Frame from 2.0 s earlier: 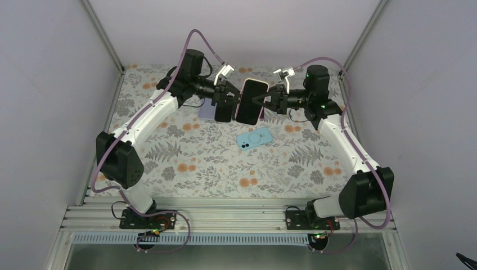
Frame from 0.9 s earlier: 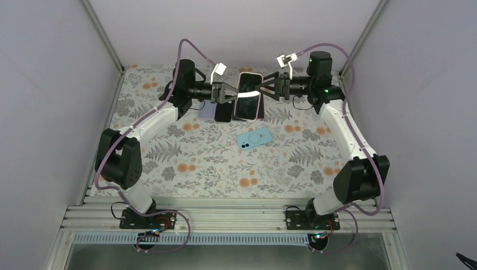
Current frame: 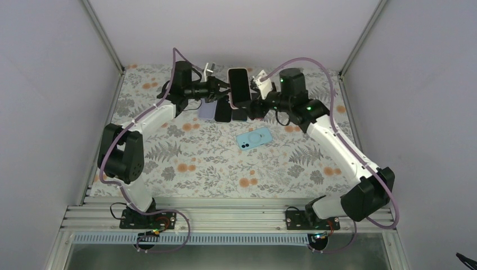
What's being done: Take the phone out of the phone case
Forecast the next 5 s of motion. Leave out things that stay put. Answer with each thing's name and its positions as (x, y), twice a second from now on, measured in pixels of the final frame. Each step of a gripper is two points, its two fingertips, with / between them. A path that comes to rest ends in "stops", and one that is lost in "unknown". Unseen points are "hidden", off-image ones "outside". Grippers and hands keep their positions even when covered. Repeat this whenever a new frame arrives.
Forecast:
beige phone case: (239, 88) (233, 89) (233, 90) (232, 88) (231, 86) (230, 84) (230, 83) (229, 86) stops
pink phone with black screen: (239, 88) (233, 89) (233, 90) (232, 88) (231, 86) (230, 84) (230, 83) (229, 85) stops
robot's right gripper: (236, 105)/(250, 88) (229, 110)/(244, 92) (230, 106)/(245, 90) (230, 107)/(245, 89) (231, 103)/(244, 87) (234, 97)/(243, 85) (236, 93)/(239, 89) (237, 94)/(238, 93) (239, 95)/(240, 94) (241, 95)/(241, 94) (243, 93)/(244, 92)

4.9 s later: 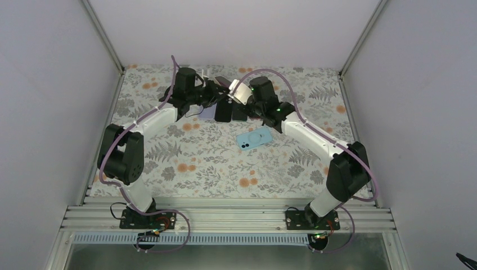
beige phone case: (228, 87) (230, 88) (227, 93) (223, 94) (212, 88) (198, 91) (191, 99) stops
pink phone with black screen: (228, 87) (230, 87) hidden hidden (282, 136) stops
robot's left gripper: (227, 93)/(228, 92) (228, 91)/(229, 90) (225, 93)/(226, 92) (220, 100)/(221, 100) (206, 93)/(207, 92) (193, 91)/(194, 92) (182, 98)/(183, 98) (181, 108)/(182, 108) (182, 106)/(183, 106) stops
robot's right gripper: (242, 93)/(243, 92) (245, 92)/(246, 91) (261, 81)/(261, 80) (288, 63)/(289, 63) (290, 62)/(291, 62) (283, 74)/(285, 73) (278, 86)/(285, 81) (278, 88)/(286, 83) stops

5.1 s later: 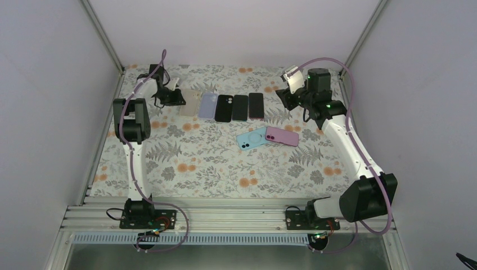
robot's left gripper: (183, 104)/(185, 104) (175, 104)/(186, 103) (171, 88)/(188, 91) (180, 77)/(196, 85) (184, 80)/(199, 87) (186, 82)/(200, 88) (186, 83)/(200, 89) (186, 84)/(201, 90) (186, 84)/(201, 90) (182, 82)/(198, 88) (184, 73)/(199, 82)
robot's right gripper: (277, 92)/(288, 85) (274, 101)/(293, 87) (280, 126)/(290, 109) (283, 137)/(287, 119) (282, 142)/(285, 125) (278, 144)/(280, 128) (275, 146)/(278, 130) (275, 145)/(285, 133) (273, 147)/(286, 135) (274, 144)/(286, 134) (274, 143)/(284, 134)

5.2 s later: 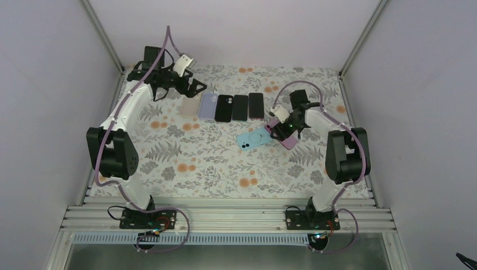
pink phone with black screen: (281, 134) (272, 134) (256, 139) (249, 143) (248, 147) (247, 143) (247, 135) (251, 130) (268, 115) (277, 107) (279, 103)
robot's left gripper: (193, 75)/(206, 87) (220, 100)/(224, 121) (232, 117)/(224, 145) (238, 130)/(229, 147) (234, 141)/(233, 143) (236, 134)/(235, 136) (235, 132)/(235, 134) (238, 120)/(235, 132) (213, 61)/(224, 83) (203, 50)/(220, 68) (199, 49)/(218, 66)
robot's right gripper: (272, 136)/(281, 128) (264, 137)/(270, 128) (249, 142)/(251, 131) (242, 147)/(241, 134) (241, 154)/(238, 142) (249, 150)/(249, 136) (250, 143)/(251, 135) (250, 138)/(250, 137) (269, 119)/(270, 118) (278, 109)/(279, 109) (279, 108)/(279, 108)

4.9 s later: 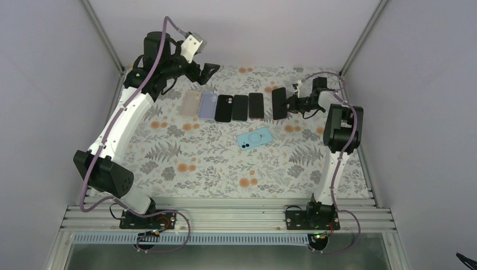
pink phone with black screen: (279, 103) (277, 105) (275, 106) (274, 107) stops
robot's right gripper: (279, 107)/(280, 107) (278, 107)/(279, 108) (276, 109)/(276, 110) (276, 108)/(277, 110) (271, 104)/(275, 112) (270, 101)/(277, 109) (267, 102)/(276, 110) (268, 101)/(280, 109) (270, 102)/(283, 100) (253, 121)/(262, 116) (247, 130)/(256, 122)

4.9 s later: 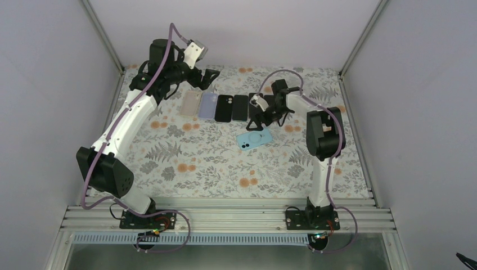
phone in light blue case: (254, 139) (254, 141) (254, 146) (254, 147) (254, 148) (254, 147) (249, 141) (244, 135) (237, 135) (236, 138) (235, 139)
robot's left gripper: (200, 57)/(219, 73) (200, 55)/(219, 71) (201, 56)/(219, 72) (205, 57)/(223, 73) (206, 57)/(224, 74) (206, 57)/(224, 73) (206, 66)/(223, 81) (213, 88)/(220, 110) (217, 113)/(210, 141) (227, 124)/(221, 138) (226, 135)/(224, 138)
robot's right gripper: (247, 129)/(256, 121) (248, 136)/(257, 127) (253, 148)/(260, 138) (255, 156)/(264, 141) (256, 160)/(264, 142) (258, 156)/(264, 143) (250, 148)/(256, 136) (246, 144)/(251, 133) (243, 142)/(242, 131) (243, 149)/(239, 136) (244, 150)/(239, 134)

